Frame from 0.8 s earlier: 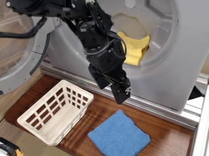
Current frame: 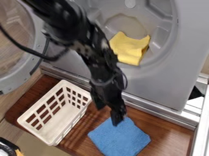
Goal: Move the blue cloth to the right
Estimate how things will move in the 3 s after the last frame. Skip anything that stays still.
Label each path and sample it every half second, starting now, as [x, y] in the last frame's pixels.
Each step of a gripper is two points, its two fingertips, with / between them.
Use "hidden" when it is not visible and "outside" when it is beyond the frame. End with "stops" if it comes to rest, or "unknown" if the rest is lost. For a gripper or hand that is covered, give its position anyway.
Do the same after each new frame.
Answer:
blue cloth: [119, 137] [119, 137] [119, 137] [141, 134] [162, 135] [162, 138] [162, 141]
black robot gripper: [100, 108]/[115, 125] [100, 121]/[115, 137] [100, 133]/[114, 149] [123, 129]/[139, 144] [144, 129]/[160, 145] [146, 127]/[162, 145] [147, 126]/[164, 145]

